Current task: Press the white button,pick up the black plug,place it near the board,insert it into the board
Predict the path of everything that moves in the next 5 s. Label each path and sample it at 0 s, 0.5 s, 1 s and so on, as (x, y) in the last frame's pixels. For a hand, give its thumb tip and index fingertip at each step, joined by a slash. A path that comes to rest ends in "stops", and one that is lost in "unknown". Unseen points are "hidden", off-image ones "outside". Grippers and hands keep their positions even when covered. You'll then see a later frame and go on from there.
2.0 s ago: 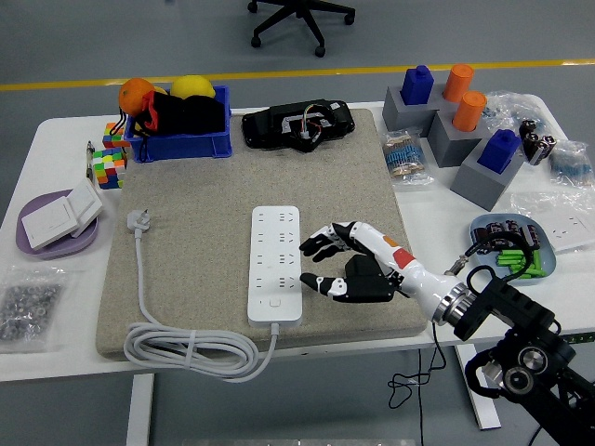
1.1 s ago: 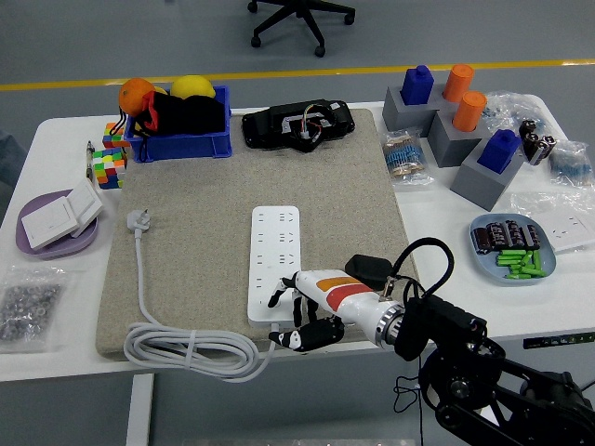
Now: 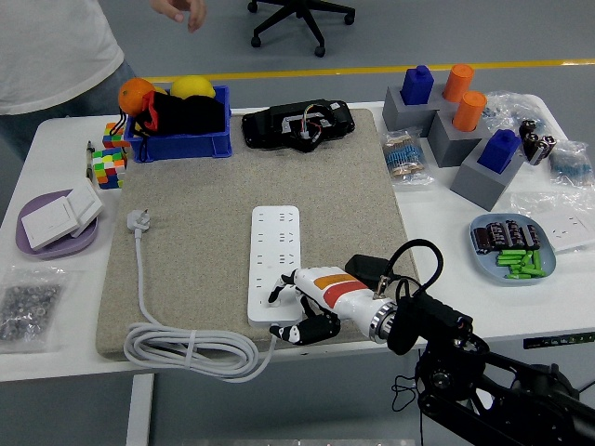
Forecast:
robot hand: (271, 329)/(270, 301) (276, 327)/(273, 301) (278, 329)/(273, 302) (279, 329)/(273, 302) (282, 293)/(279, 260) (308, 255)/(307, 209) (348, 269)/(356, 204) (363, 280)/(371, 223) (353, 285)/(352, 251) stops
human hand on the right: (179, 19)/(192, 31) (232, 177)/(284, 185) (248, 217)/(302, 218) stops
human hand on the left: outside (31, 86)/(25, 94) (62, 84)/(57, 90) (57, 84)/(52, 90) (63, 89)/(59, 95) (67, 92)/(63, 98) (66, 91)/(66, 99) (64, 89)/(69, 97) (61, 87)/(67, 97) (60, 88)/(65, 98) (61, 91)/(65, 101)

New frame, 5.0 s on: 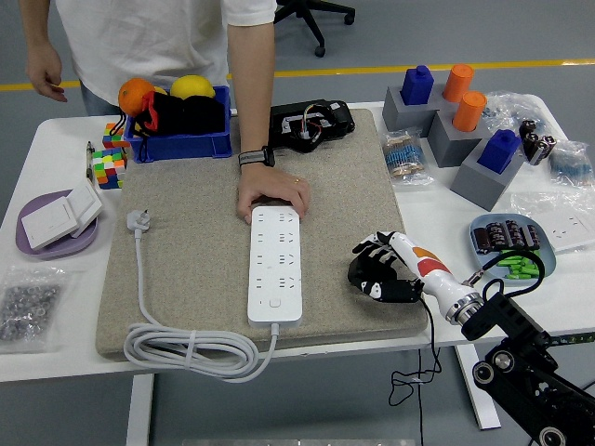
black plug adapter: (372, 274) (370, 282) (369, 288) (358, 287) (359, 287) (359, 287) (358, 287) (356, 288) (353, 286) (350, 279) (348, 276)
robot hand: (352, 282)/(353, 251) (352, 277)/(352, 247) (349, 282)/(351, 257) (336, 283)/(335, 231) (341, 283)/(342, 221) (346, 300)/(357, 238) (343, 305)/(354, 246) (340, 305)/(348, 247) (340, 302)/(342, 245) (342, 293)/(333, 244) (342, 291)/(327, 247)
human hand on the right: (249, 222)/(302, 218) (249, 222)/(302, 218) (249, 222)/(302, 218) (249, 222)/(302, 218) (249, 222)/(302, 218) (248, 221)/(303, 220) (243, 109)/(270, 115) (250, 61)/(259, 70) (283, 93)/(287, 106) (289, 128)/(293, 143) (275, 147)/(294, 163)
human hand on the left: (61, 91)/(65, 101) (62, 91)/(63, 102) (62, 91)/(63, 102) (62, 92)/(63, 103) (62, 93)/(63, 105) (47, 95)/(49, 110) outside outside (6, 65)/(14, 82) (18, 58)/(25, 74) (30, 56)/(36, 71)

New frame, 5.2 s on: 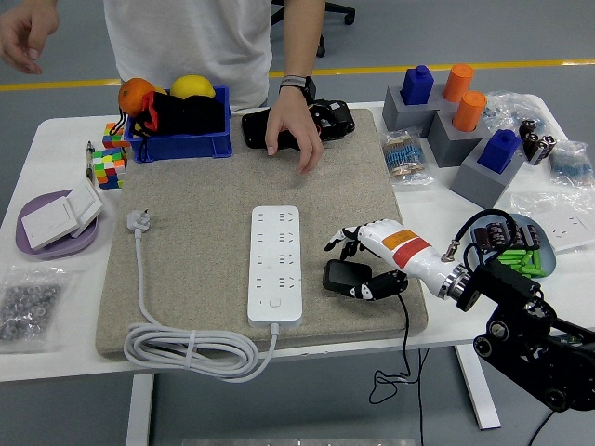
black plug adapter: (347, 278) (350, 285) (350, 284) (350, 284) (350, 284) (350, 285) (350, 285) (350, 285) (351, 285) (350, 285) (331, 278)
robot hand: (341, 292)/(325, 249) (343, 288)/(325, 228) (340, 298)/(338, 233) (343, 307)/(345, 243) (343, 308)/(350, 261) (344, 309)/(349, 265) (345, 307)/(347, 269) (346, 301)/(344, 271) (349, 299)/(346, 271) (349, 299)/(347, 271) (332, 294)/(326, 265)
human hand on the right: (271, 153)/(300, 171) (247, 215)/(312, 219) (246, 221)/(304, 224) stops
human hand on the left: (33, 58)/(39, 72) (9, 98)/(4, 108) (9, 122)/(2, 125) (7, 117)/(0, 121) (5, 118)/(0, 121) (5, 118)/(0, 121) (6, 117)/(0, 121) (6, 118)/(0, 121) (11, 122)/(1, 128) (21, 141)/(10, 142) (25, 151)/(15, 148)

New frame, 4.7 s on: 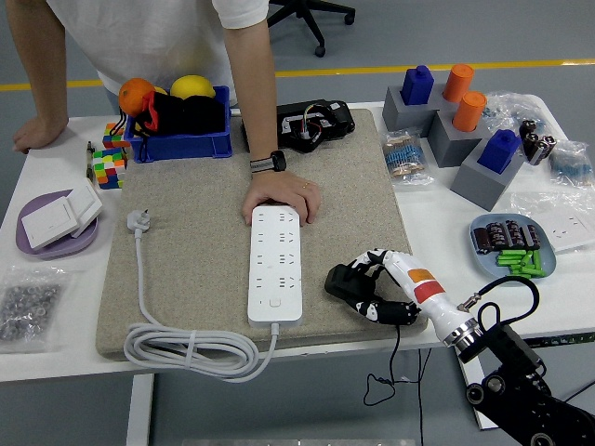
black plug adapter: (350, 285) (319, 274) (301, 271) (294, 272) (291, 273) (298, 272) (303, 270) (303, 271) (302, 276) stops
robot hand: (349, 299)/(347, 271) (321, 291)/(312, 261) (304, 286)/(293, 255) (297, 284)/(285, 253) (296, 283)/(283, 254) (302, 278)/(288, 252) (305, 273)/(290, 250) (304, 277)/(287, 253) (297, 287)/(278, 266) (289, 290)/(269, 273) (283, 292)/(262, 274)

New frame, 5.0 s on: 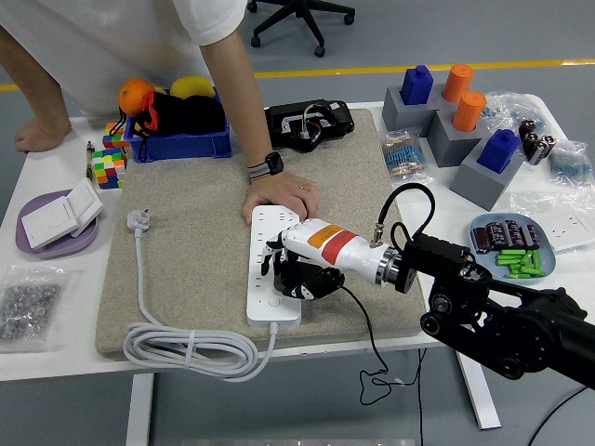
black plug adapter: (299, 279) (300, 278) (300, 278) (300, 278) (300, 278) (294, 281) (288, 279) stops
robot hand: (283, 292)/(262, 274) (268, 280)/(247, 263) (297, 262)/(277, 242) (305, 289)/(289, 259) (292, 289)/(278, 266) (284, 292)/(271, 270) (275, 288)/(262, 269) (270, 284)/(256, 266) (257, 260)/(241, 244) (274, 224)/(261, 204) (331, 193)/(328, 156)
human hand on the right: (248, 224)/(302, 224) (248, 224)/(304, 218) (248, 223)/(305, 216) (248, 224)/(302, 223) (248, 224)/(302, 223) (245, 224)/(299, 223) (246, 224)/(300, 223) (247, 224)/(301, 223) (247, 223)/(302, 222) (243, 217)/(304, 218) (210, 147)/(257, 144)
human hand on the left: (26, 151)/(16, 148) (26, 151)/(16, 148) (26, 151)/(16, 148) (26, 151)/(16, 148) (26, 151)/(16, 148) (24, 153)/(14, 150) (25, 153)/(15, 149) (26, 152)/(15, 148) (26, 151)/(16, 148) (29, 132)/(12, 132) (37, 85)/(17, 89)

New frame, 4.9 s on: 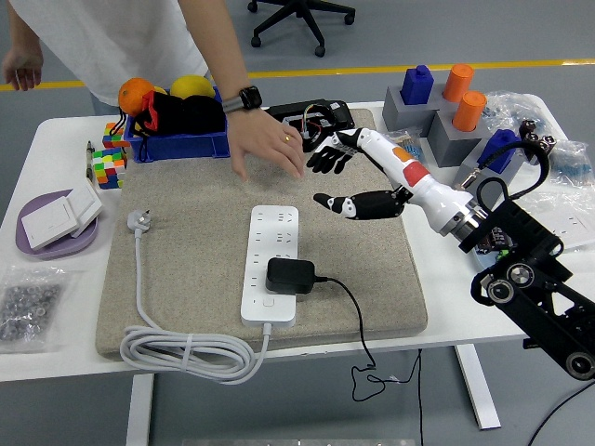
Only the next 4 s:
robot hand: (314, 197)/(308, 165) (399, 178)/(409, 120) (492, 142)/(497, 101) (531, 133)/(535, 99) (520, 143)/(529, 112) (518, 145)/(529, 116) (523, 141)/(533, 114) (523, 142)/(532, 117) (522, 144)/(531, 120)
human hand on the right: (244, 178)/(299, 177) (71, 20)/(87, 11) outside outside outside outside outside outside outside

